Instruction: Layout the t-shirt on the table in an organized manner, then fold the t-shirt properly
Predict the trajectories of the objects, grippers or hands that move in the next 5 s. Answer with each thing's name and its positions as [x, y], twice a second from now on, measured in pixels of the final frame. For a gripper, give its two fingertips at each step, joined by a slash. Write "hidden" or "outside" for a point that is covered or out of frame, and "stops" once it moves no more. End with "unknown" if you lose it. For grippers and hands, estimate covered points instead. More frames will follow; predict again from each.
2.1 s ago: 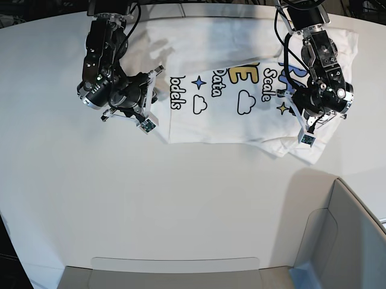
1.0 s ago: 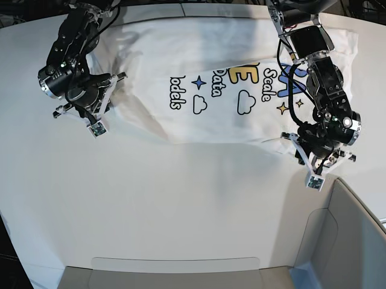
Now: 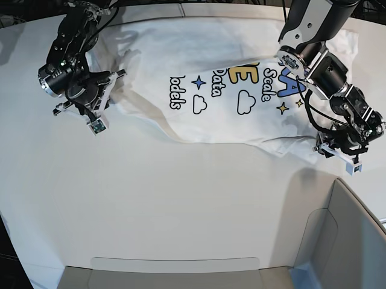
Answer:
robot's left gripper: [325, 147]/[314, 150] [319, 149]/[308, 152] [309, 149]/[302, 151] [312, 151]/[310, 152] [329, 146]/[326, 147] [332, 146]/[330, 146] [326, 149]/[315, 149] [320, 141]/[310, 143] [324, 143]/[314, 146] [323, 145]/[314, 147] [309, 147]/[301, 150]
robot's right gripper: [103, 105]/[103, 105] [103, 105]/[103, 105] [103, 105]/[103, 105] [98, 113]/[98, 113] [98, 113]/[98, 113] [100, 109]/[100, 110] stops

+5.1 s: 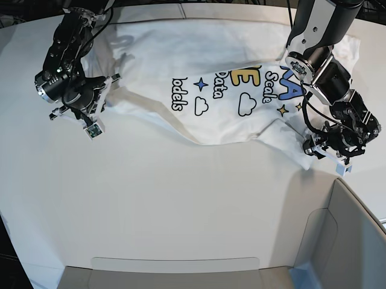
white printed t-shirt: [228, 81] [232, 81] [237, 82] [236, 80] [238, 82] [238, 82] [238, 82] [238, 82] [238, 82] [240, 84] [242, 86]
robot's left gripper: [309, 147]/[301, 150] [305, 148]/[304, 148] [328, 156]/[327, 157] [313, 146]/[307, 146] [333, 161]/[323, 162] [321, 173]/[310, 173] [325, 168]/[314, 169] [317, 161]/[307, 163] [313, 161]/[310, 162] [331, 176]/[330, 176] [333, 167]/[326, 166]

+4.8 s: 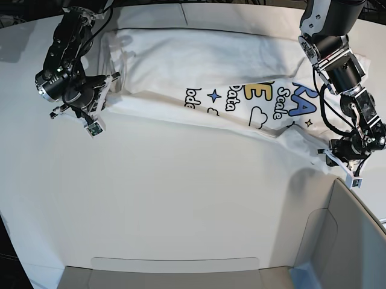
robot's left gripper: [328, 164]/[324, 164] [349, 157]/[342, 157] [324, 141]/[313, 145] [306, 140]/[301, 146] [305, 141]/[300, 146] [306, 149]/[299, 153] [305, 141]/[299, 146] [291, 147]/[285, 151] [292, 145]/[286, 150] [292, 157]/[287, 161] [276, 155]/[275, 156]

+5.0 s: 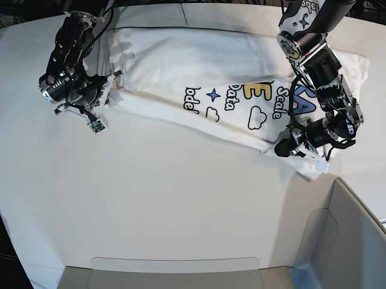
white printed t-shirt: [244, 89] [244, 89] [244, 85] [243, 82] [243, 81] [243, 79] [243, 75] [245, 71] [247, 70] stops
robot's left gripper: [276, 155]/[275, 156] [298, 163]/[297, 163] [305, 137]/[304, 137] [312, 121]/[312, 121] [306, 106]/[306, 106] [312, 103]/[311, 103] [312, 87]/[312, 87] [323, 80]/[323, 81] [311, 74]/[311, 74] stops
robot's right gripper: [102, 101]/[101, 101] [101, 102]/[101, 102] [101, 105]/[101, 105] [101, 105]/[101, 105] [103, 105]/[102, 105] [112, 100]/[112, 100] [107, 85]/[107, 85] [106, 74]/[106, 75] [111, 67]/[111, 67] [116, 62]/[110, 69] [122, 55]/[115, 65]

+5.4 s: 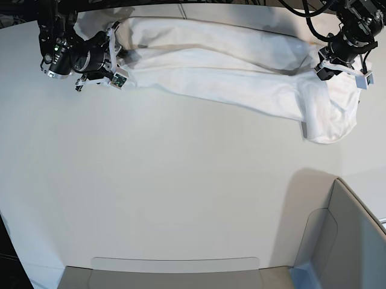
robot's left gripper: [319, 76]/[319, 76] [319, 78]/[319, 78] [324, 84]/[316, 89] [339, 121]/[332, 126] [319, 121]/[311, 126] [332, 122]/[324, 126] [337, 115]/[329, 120] [320, 114]/[311, 118] [316, 114]/[315, 114] [339, 116]/[338, 117] [340, 112]/[336, 114]

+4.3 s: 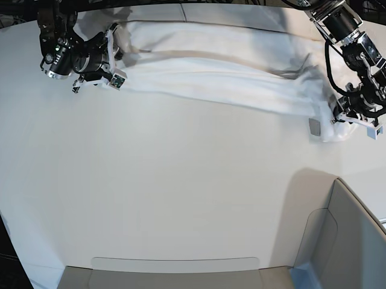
robot's left gripper: [334, 117]/[333, 117] [338, 113]/[337, 113] [342, 110]/[338, 113] [319, 123]/[316, 125] [330, 120]/[326, 122] [331, 121]/[327, 123] [337, 131]/[337, 132] [353, 138]/[349, 144] [345, 123]/[338, 131] [328, 115]/[319, 120] [331, 115]/[322, 120]
robot's right gripper: [117, 57]/[110, 67] [117, 57]/[110, 67] [117, 57]/[110, 67] [117, 57]/[110, 66] [117, 57]/[110, 66] [117, 57]/[110, 66] [117, 57]/[110, 67] [118, 57]/[111, 67] [119, 57]/[111, 67] [122, 55]/[115, 65] [124, 54]/[117, 64]

